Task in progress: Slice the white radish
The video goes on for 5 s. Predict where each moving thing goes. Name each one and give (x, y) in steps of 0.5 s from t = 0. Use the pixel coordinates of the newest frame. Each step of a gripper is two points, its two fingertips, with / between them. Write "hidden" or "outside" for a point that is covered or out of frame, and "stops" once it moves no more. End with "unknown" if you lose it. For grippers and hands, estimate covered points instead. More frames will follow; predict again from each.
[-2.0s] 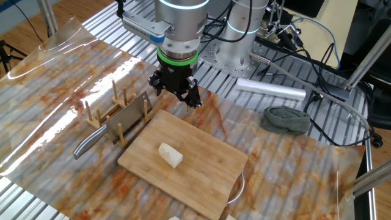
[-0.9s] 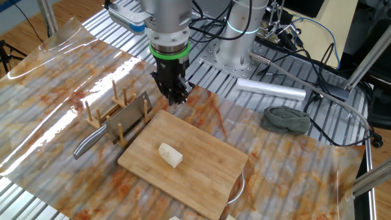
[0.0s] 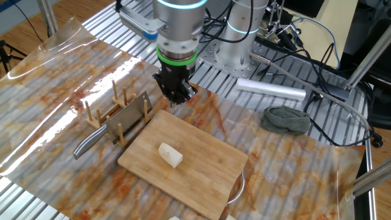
gripper: (172, 106)/(172, 106) (162, 105)/(161, 105) (151, 109)/(143, 104) (143, 110)/(133, 103) (133, 113)/(123, 106) (129, 112)/(119, 106) (127, 114)/(117, 108) (126, 117)/(116, 111) (126, 120)/(116, 115) (126, 123)/(116, 118) (126, 124)/(119, 121)

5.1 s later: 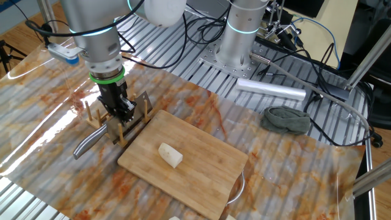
steel cleaver: (117, 123) (117, 123) (117, 123) (117, 123) (117, 123) (116, 123) (115, 123) (114, 121) (112, 115) (111, 108) (115, 107)
gripper: (126, 125)/(120, 122) (127, 126)/(119, 122) (128, 128)/(119, 123) (126, 127)/(122, 125) (126, 127)/(123, 125) (125, 127)/(124, 127) (124, 127)/(124, 127) (123, 125)/(122, 125) (120, 121)/(120, 121) (118, 113)/(118, 113) (124, 106)/(124, 106)

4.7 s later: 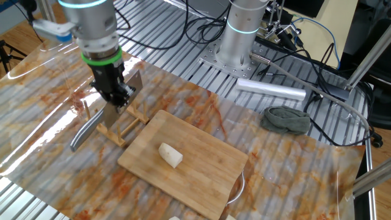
steel cleaver: (111, 107) (119, 106) (133, 111) (141, 121) (144, 129) (145, 133) stops
gripper: (120, 109)/(119, 109) (128, 108)/(128, 108) (144, 115)/(143, 115) (150, 123)/(149, 123) (150, 131)/(150, 131) (150, 136)/(150, 136) stops

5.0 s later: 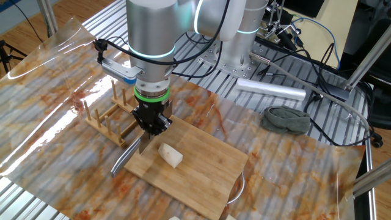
steel cleaver: (145, 136) (145, 135) (145, 135) (145, 134) (145, 134) (145, 134) (145, 134) (145, 134) (145, 135) (146, 131) (151, 120)
gripper: (151, 137)/(151, 137) (153, 138)/(148, 136) (151, 137)/(151, 136) (151, 136)/(151, 136) (153, 138)/(149, 135) (154, 138)/(149, 135) (154, 137)/(149, 134) (152, 136)/(152, 136) (151, 138)/(151, 138) (152, 134)/(152, 134) (158, 123)/(158, 123)

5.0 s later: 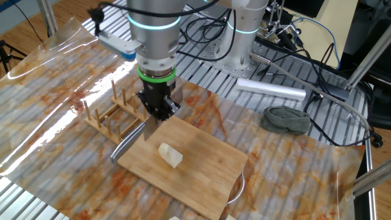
steel cleaver: (151, 120) (161, 128) (170, 135) (175, 141) (174, 145) stops
gripper: (159, 123)/(159, 123) (172, 131)/(172, 130) (182, 137)/(182, 137) (185, 142)/(185, 141) (185, 145)/(184, 145) (184, 146)/(184, 146) stops

